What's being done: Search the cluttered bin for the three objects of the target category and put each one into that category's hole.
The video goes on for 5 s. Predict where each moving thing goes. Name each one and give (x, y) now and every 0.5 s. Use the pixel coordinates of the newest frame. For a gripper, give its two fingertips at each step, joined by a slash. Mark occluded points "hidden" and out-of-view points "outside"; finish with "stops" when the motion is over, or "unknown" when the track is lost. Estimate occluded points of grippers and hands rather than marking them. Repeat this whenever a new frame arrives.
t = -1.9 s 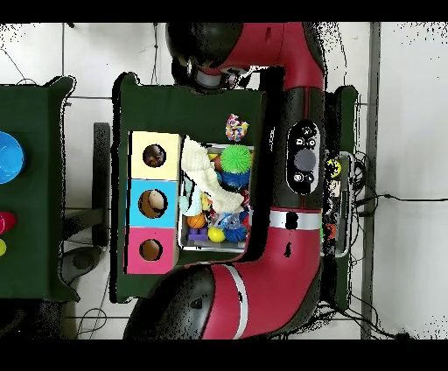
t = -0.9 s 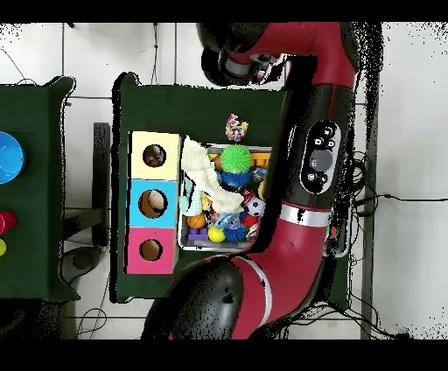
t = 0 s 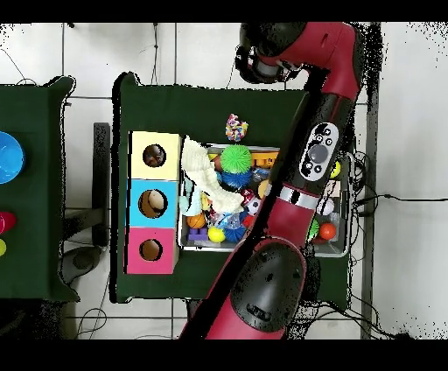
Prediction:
gripper: (263, 73)/(263, 73) (245, 71)/(245, 71) (241, 60)/(241, 60) (238, 55)/(238, 55) (232, 67)/(232, 67) (238, 74)/(238, 74) (241, 77)/(241, 77) (250, 83)/(250, 83) (252, 91)/(252, 91) (249, 100)/(249, 100) (241, 104)/(241, 104)

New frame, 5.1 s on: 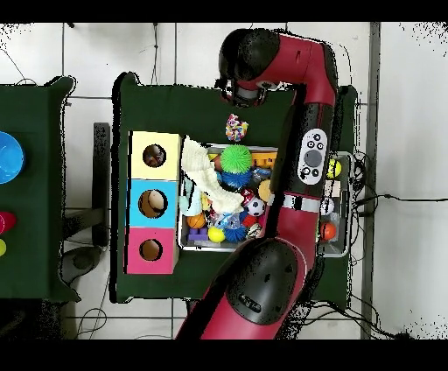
gripper: (239, 104)/(239, 104) (235, 106)/(235, 106) (234, 112)/(234, 112) (238, 117)/(238, 117) (241, 117)/(241, 117) (241, 117)/(241, 117) (242, 118)/(242, 118) (241, 117)/(243, 117) (235, 117)/(248, 118) (235, 120)/(248, 121) (231, 125)/(243, 126)

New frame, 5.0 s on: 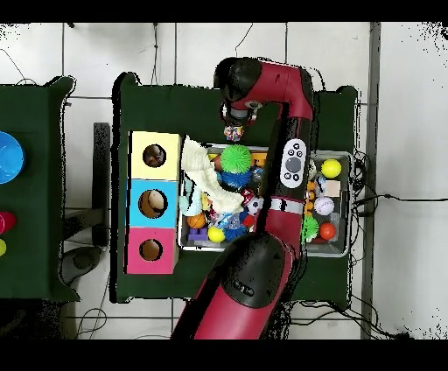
multicolored crumpled ball: (234, 130) (231, 130) (228, 129) (229, 129) (222, 125) (204, 115) (186, 115) (165, 143) (162, 147) (157, 149) (154, 151)
gripper: (231, 125)/(243, 126) (226, 125)/(238, 126) (231, 124)/(233, 125) (232, 123)/(232, 123) (224, 119)/(224, 119) (210, 108)/(210, 108) (191, 108)/(191, 108) (171, 138)/(171, 138) (169, 146)/(169, 146) (164, 141)/(164, 141) (159, 144)/(159, 144)

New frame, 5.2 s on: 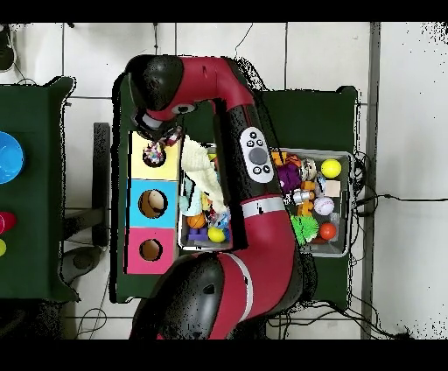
multicolored crumpled ball: (154, 151) (160, 153) (165, 154) (162, 155) (147, 157) (135, 158) (138, 155) (145, 155) (153, 157) stops
gripper: (161, 146)/(161, 146) (172, 147)/(172, 147) (174, 149)/(174, 149) (172, 151)/(172, 151) (151, 153)/(151, 153) (142, 152)/(142, 152) (147, 150)/(147, 150) (155, 150)/(155, 150) (163, 153)/(163, 153) stops

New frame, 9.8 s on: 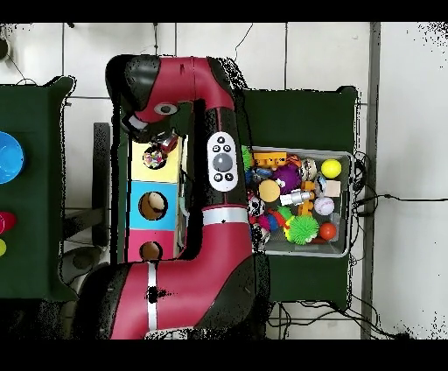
gripper: (164, 154)/(164, 154) (165, 153)/(165, 153) (165, 153)/(165, 153) (162, 144)/(174, 151) (164, 129)/(176, 137) (167, 118)/(180, 126) (203, 109)/(215, 118) (250, 96)/(263, 104) (265, 103)/(279, 108) (276, 102)/(291, 106) (282, 93)/(298, 96)

